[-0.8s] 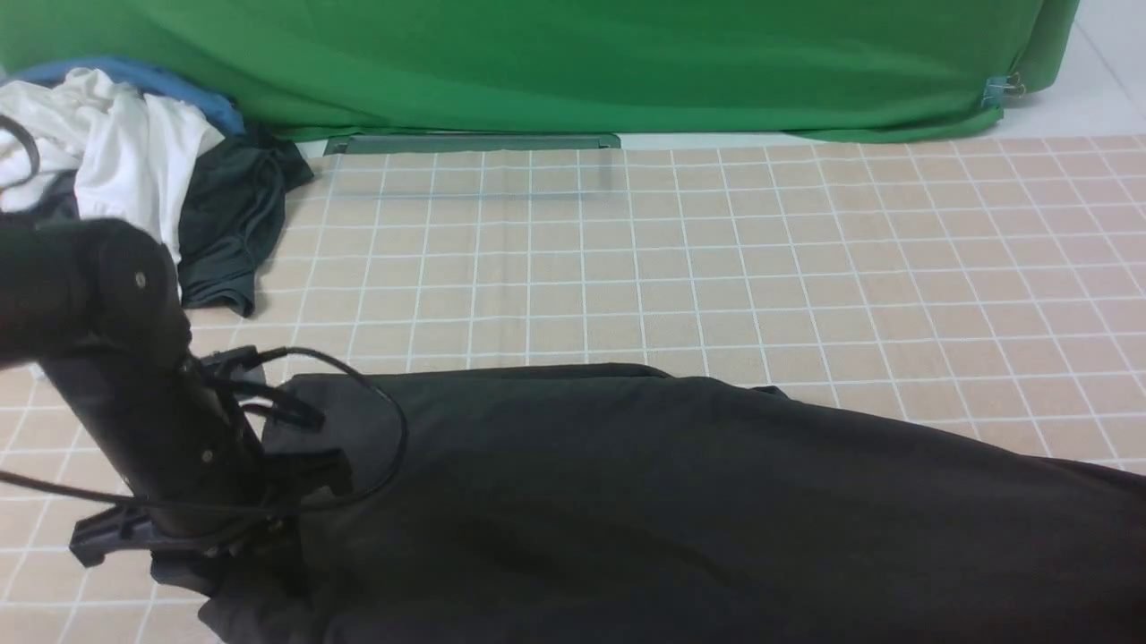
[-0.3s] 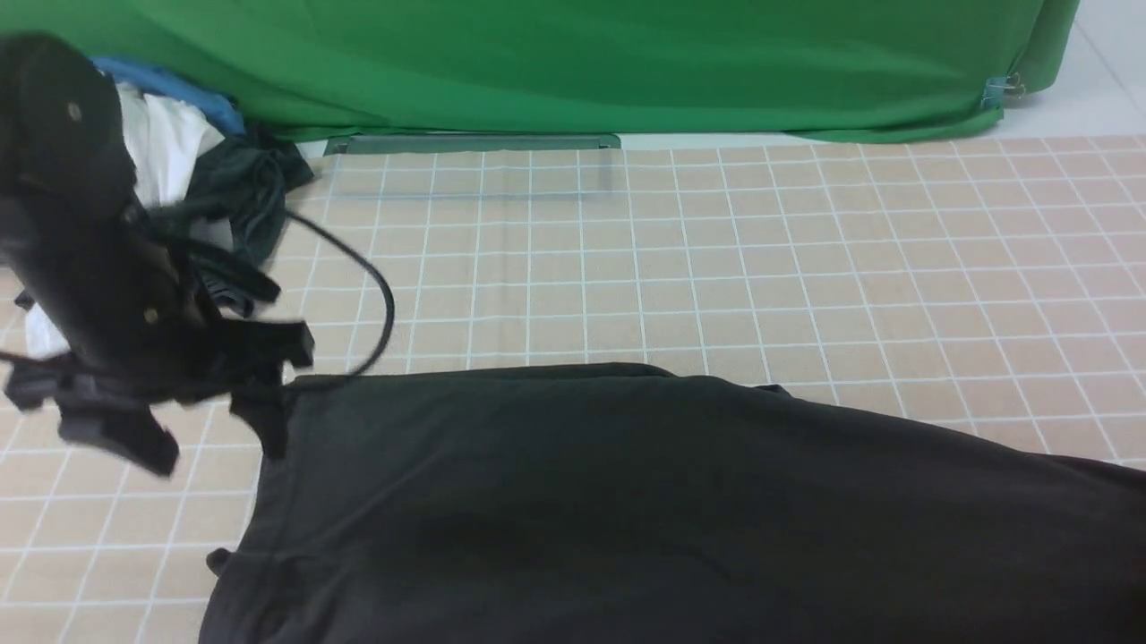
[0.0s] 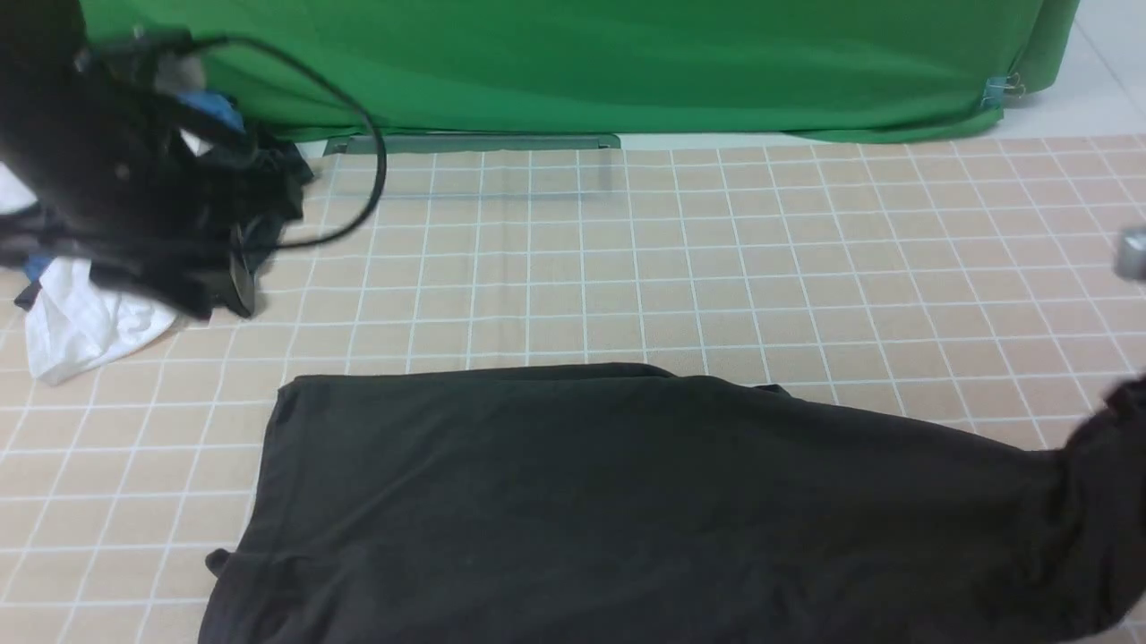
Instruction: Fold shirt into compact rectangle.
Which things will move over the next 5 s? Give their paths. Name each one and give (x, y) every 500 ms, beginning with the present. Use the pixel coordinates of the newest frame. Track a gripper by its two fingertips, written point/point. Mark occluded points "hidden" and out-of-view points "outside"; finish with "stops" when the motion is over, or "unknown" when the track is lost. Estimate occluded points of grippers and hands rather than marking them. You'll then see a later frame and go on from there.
dark gray shirt: (636, 515) (546, 501) (487, 512) stops
robot's left gripper: (210, 306)/(239, 302) (182, 151)/(185, 151) (179, 152)/(182, 151) (179, 152)/(181, 151) (191, 152)/(193, 152) (196, 152)/(199, 152) (197, 153)/(200, 152) (233, 152)/(236, 151) (236, 130)/(238, 129) (233, 130)/(236, 129) (248, 113)/(251, 112)
robot's right gripper: outside (667, 343)/(676, 341) (314, 460)/(331, 454) (279, 547)/(376, 506) (635, 542)/(638, 540) (706, 571)/(710, 569) (871, 372)/(875, 369) outside outside outside outside

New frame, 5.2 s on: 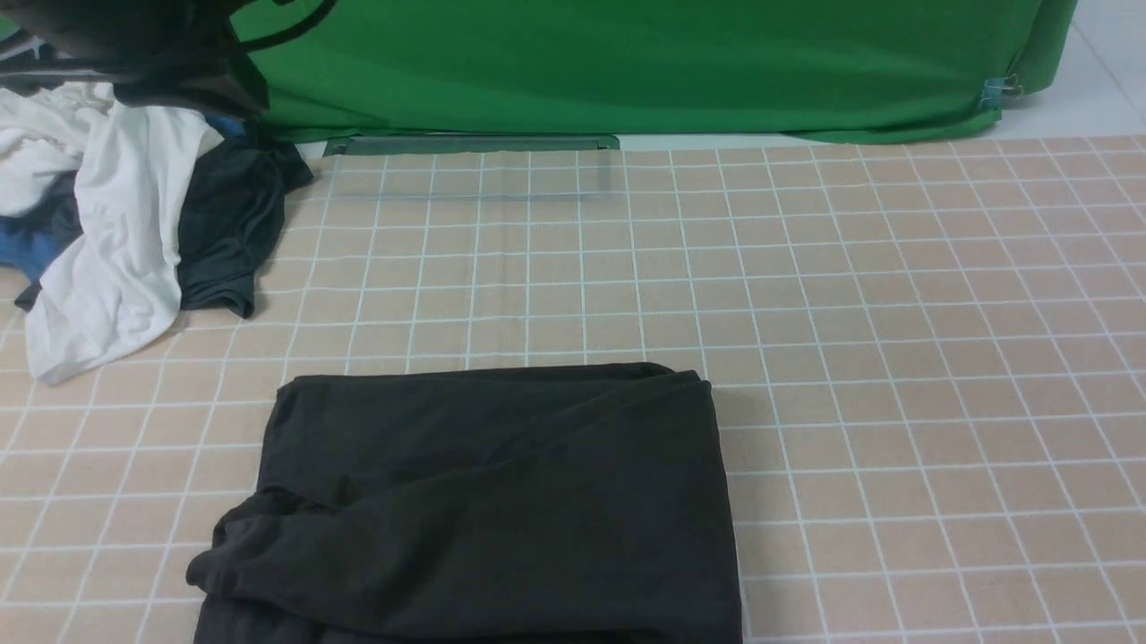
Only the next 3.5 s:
robot's left gripper: (249, 97)/(252, 96) (206, 47)/(209, 46) (174, 351)/(177, 351) (59, 406)/(62, 406) (66, 503)/(69, 503) (75, 561)/(78, 560) (42, 560)/(46, 560) (42, 560)/(46, 560)

